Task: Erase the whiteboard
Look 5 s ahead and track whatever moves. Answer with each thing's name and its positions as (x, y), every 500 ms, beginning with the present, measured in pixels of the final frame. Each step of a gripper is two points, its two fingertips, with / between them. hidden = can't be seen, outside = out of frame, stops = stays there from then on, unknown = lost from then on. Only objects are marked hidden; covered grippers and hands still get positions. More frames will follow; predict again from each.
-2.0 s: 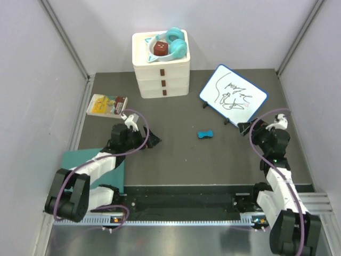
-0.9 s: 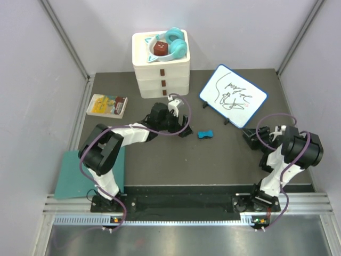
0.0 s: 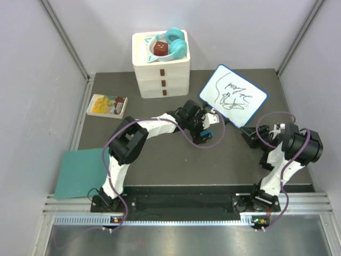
blue eraser: (205, 134) (206, 133) (206, 132) (206, 130) (203, 127) (201, 118) (201, 116) (203, 110) (204, 105) (210, 99) (213, 101)
robot's left gripper: (202, 126)/(205, 141) (203, 126)/(206, 140) (206, 129)/(207, 136) (206, 132)/(207, 133) (201, 128)/(202, 130) (200, 119)/(201, 121) (200, 116)/(201, 118) (201, 112)/(203, 114) (204, 105)/(205, 107) (209, 101)/(211, 103) (213, 103)/(215, 105)
robot's right gripper: (242, 127)/(243, 133) (242, 127)/(242, 133) (242, 127)/(243, 133) (244, 125)/(244, 130) (244, 124)/(244, 128) (242, 122)/(242, 125) (241, 118)/(241, 118) (237, 118)/(237, 118) (234, 123)/(234, 123) (235, 125)/(235, 125) (236, 126)/(236, 126)

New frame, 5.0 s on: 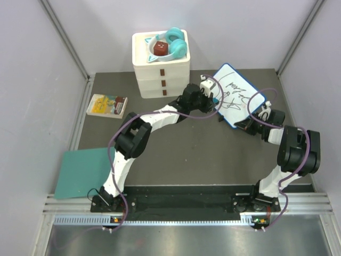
blue eraser: (213, 101) (222, 96) (238, 105) (226, 95) (219, 88) (231, 97) (222, 99) (214, 94) (230, 98) (238, 105) (229, 103)
robot's left gripper: (212, 103)/(214, 105) (222, 98)/(224, 99) (241, 105)/(243, 107) (231, 97)/(233, 98) (215, 88)/(217, 88) (237, 106)/(240, 108) (230, 106)/(232, 107) (212, 96)/(214, 95) (228, 99)/(231, 100) (236, 107)/(239, 108) (228, 106)/(231, 106)

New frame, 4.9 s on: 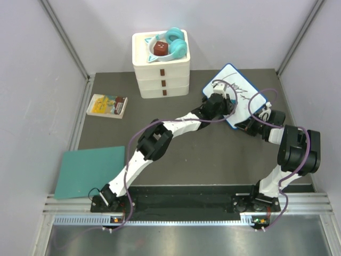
blue eraser: (231, 103) (220, 104) (229, 103) (228, 105) (227, 105) (228, 97) (218, 98) (212, 94) (223, 92) (244, 100) (249, 105)
robot's left gripper: (229, 106)/(232, 106) (216, 105)/(219, 105) (228, 105)/(231, 106) (231, 105)/(234, 106) (224, 107)/(227, 107) (231, 98)/(234, 98) (219, 101)/(222, 101) (208, 96)/(210, 96) (220, 91)/(223, 91) (243, 103)/(246, 104) (248, 108)/(251, 109)

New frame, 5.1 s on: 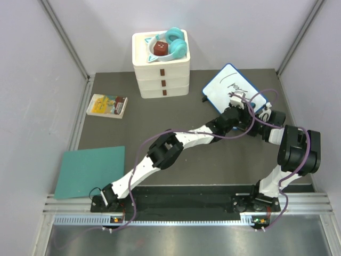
blue eraser: (250, 106) (227, 99) (229, 96) (245, 93) (245, 94) (233, 97) (228, 97) (232, 87) (240, 91) (252, 97) (235, 85)
robot's left gripper: (247, 107)/(250, 108) (226, 102)/(228, 102) (229, 98)/(232, 98) (246, 96)/(249, 97) (243, 96)/(246, 97) (231, 97)/(233, 98) (224, 100)/(227, 101) (226, 91)/(228, 93) (238, 92)/(240, 94) (253, 100)/(255, 102) (234, 88)/(237, 89)

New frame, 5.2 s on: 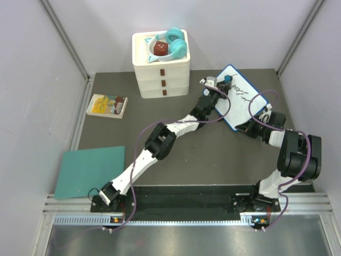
blue eraser: (228, 79) (248, 93) (248, 96) (244, 92) (247, 97) (250, 102) (242, 93) (248, 95) (239, 90) (220, 83) (211, 84)
robot's left gripper: (227, 81)/(230, 81) (253, 101)/(255, 102) (244, 95)/(247, 97) (241, 93)/(243, 96) (246, 100)/(247, 103) (247, 101)/(248, 105) (235, 88)/(237, 91) (252, 99)/(253, 102) (237, 82)/(239, 84) (217, 97)/(219, 98) (209, 81)/(212, 83)

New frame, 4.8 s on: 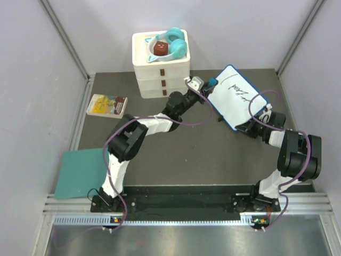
blue eraser: (212, 82) (209, 87) (212, 84) (228, 88) (241, 91) (237, 91) (236, 91) (226, 84) (217, 78) (213, 81) (213, 90)
blue-framed whiteboard: (235, 98) (232, 97) (223, 99) stops
robot's left gripper: (211, 83)/(214, 85) (207, 87)/(210, 90) (210, 85)/(213, 87) (223, 90)/(225, 93) (244, 92)/(246, 94) (234, 90)/(236, 92) (238, 95)/(239, 98) (234, 92)/(235, 95) (215, 78)/(217, 81) (204, 80)/(205, 83) (214, 90)/(215, 93)
robot's right gripper: (236, 129)/(236, 129) (234, 127)/(234, 127) (228, 130)/(228, 130) stops

